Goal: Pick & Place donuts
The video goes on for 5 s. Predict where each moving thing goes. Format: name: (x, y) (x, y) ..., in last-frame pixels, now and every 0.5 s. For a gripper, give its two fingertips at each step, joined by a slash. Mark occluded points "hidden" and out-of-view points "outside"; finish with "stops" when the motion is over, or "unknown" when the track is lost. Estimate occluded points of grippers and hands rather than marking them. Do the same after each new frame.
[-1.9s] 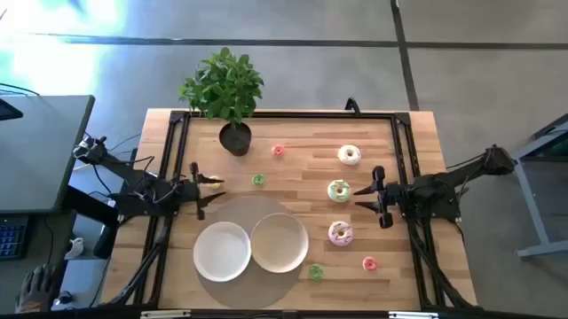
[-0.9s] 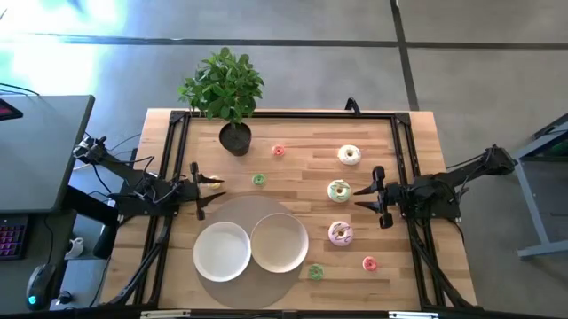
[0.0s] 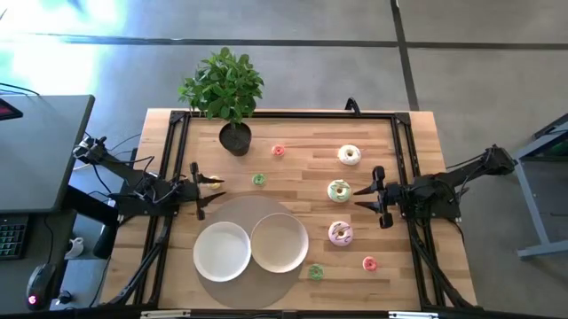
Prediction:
robot's left gripper: (224, 182)/(226, 192) (224, 182)/(226, 192) (224, 182)/(226, 192) (224, 182)/(226, 192) (224, 182)/(226, 192) (224, 183)/(226, 194) (225, 191)/(225, 202) (225, 189)/(226, 199) (225, 191)/(225, 201) (212, 161)/(216, 171) (210, 158)/(214, 168)
robot's right gripper: (354, 203)/(353, 195) (354, 203)/(353, 195) (354, 203)/(353, 195) (354, 203)/(353, 195) (355, 198)/(354, 191) (363, 168)/(365, 161) (371, 151)/(376, 146) (375, 147)/(381, 144) (363, 157)/(366, 152) (351, 163)/(354, 157) (343, 162)/(346, 158)

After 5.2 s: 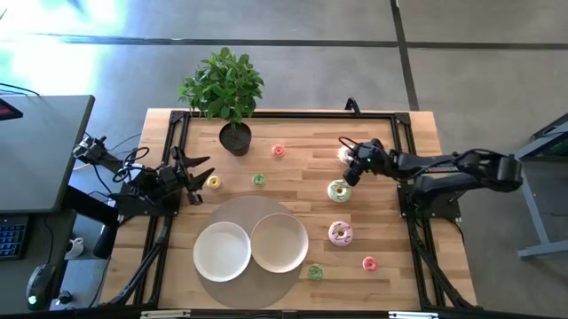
large white donut: (349, 154) (331, 158) (314, 162) (294, 191) (277, 219) stops
large mint green donut: (339, 191) (339, 191) (339, 191) (339, 191) (339, 191) (339, 191) (339, 191) hidden hidden hidden (290, 225)
robot's right gripper: (345, 161)/(349, 157) (344, 163)/(346, 161) (317, 163)/(317, 162) (284, 226)/(284, 226) (280, 230)/(280, 227) (284, 234)/(282, 226) (320, 198)/(323, 190) (331, 197)/(334, 191) (332, 192)/(333, 191) (287, 207)/(287, 206) (288, 231)/(288, 231)

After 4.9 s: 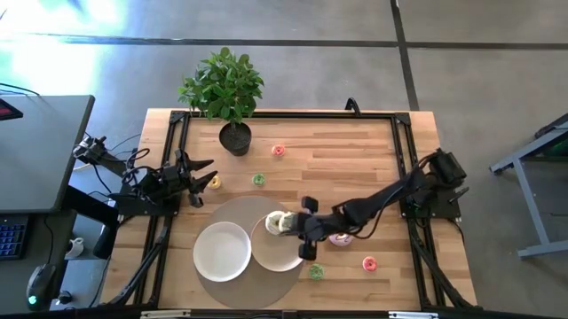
large mint green donut: (289, 223) (293, 232) (288, 235) (290, 234) (291, 234) (291, 234) (291, 234) (292, 229) (293, 225) stops
large lilac donut: (341, 233) hidden hidden hidden (341, 232) (339, 232) (303, 239) (282, 240) stops
robot's left gripper: (213, 162)/(217, 172) (213, 162)/(217, 172) (214, 162)/(217, 172) (216, 165)/(218, 173) (219, 170)/(220, 178) (219, 171)/(220, 179) (219, 172)/(220, 180) (220, 173)/(221, 181) stops
robot's right gripper: (287, 230)/(288, 230) (291, 240)/(291, 239) (290, 249)/(290, 241) (320, 239)/(321, 231) (337, 245)/(340, 238) (336, 239)/(337, 238) (290, 242)/(290, 241) (280, 250)/(280, 250) (281, 252)/(281, 246) (281, 252)/(281, 242) (298, 221)/(300, 212)

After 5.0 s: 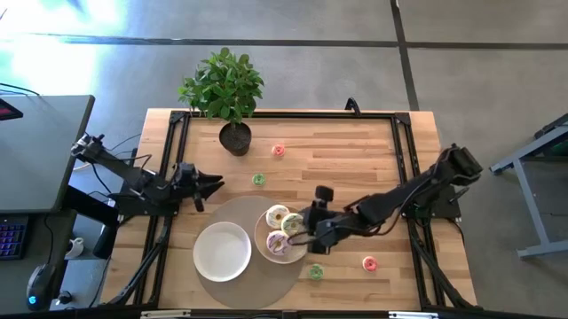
robot's left gripper: (222, 177)/(223, 181) (218, 178)/(219, 182) (224, 190)/(226, 195) (227, 192)/(229, 196) (213, 174)/(219, 184) (213, 178)/(220, 185) (215, 182)/(218, 186) (228, 193)/(229, 193) (232, 226)/(232, 226) (225, 236)/(226, 239) (231, 238)/(233, 246)
robot's right gripper: (298, 221)/(300, 212) (301, 190)/(304, 182) stops

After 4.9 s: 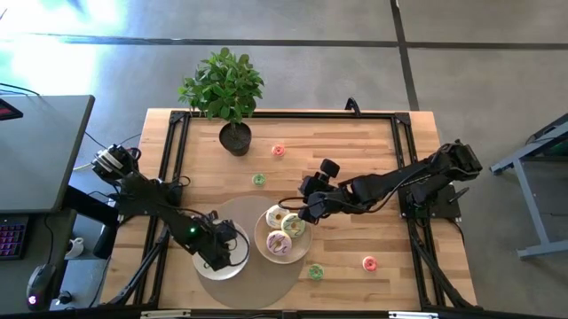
robot's left gripper: (228, 238)/(230, 245) (229, 234)/(231, 242) (231, 235)/(233, 243) (230, 238)/(232, 246) (232, 238)/(233, 246) (233, 237)/(235, 246) (236, 240)/(237, 248) (234, 244)/(235, 252) (235, 237)/(237, 245) (246, 205)/(249, 211) (262, 184)/(266, 190)
robot's right gripper: (299, 188)/(302, 181) (298, 189)/(301, 181) (263, 220)/(263, 212) (246, 227)/(245, 220) (233, 238)/(233, 230) (235, 238)/(235, 231) (238, 239)/(237, 231) (239, 238)/(239, 230) (248, 225)/(247, 217) (281, 198)/(283, 189) (295, 208)/(298, 200)

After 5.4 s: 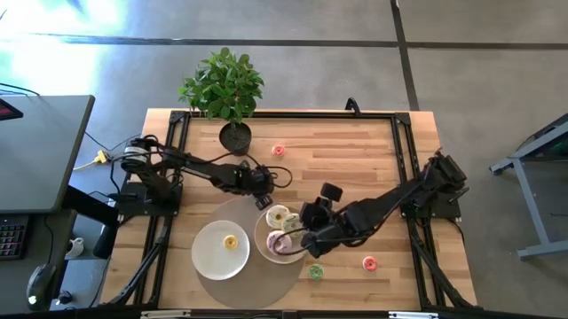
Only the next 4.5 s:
robot's left gripper: (261, 181)/(265, 187) (263, 180)/(267, 186) (260, 178)/(264, 183) (259, 177)/(262, 181) (261, 181)/(261, 181) (263, 181)/(264, 182) (256, 169)/(261, 176) (254, 167)/(259, 174) (256, 169)/(259, 173) (248, 194)/(248, 195)

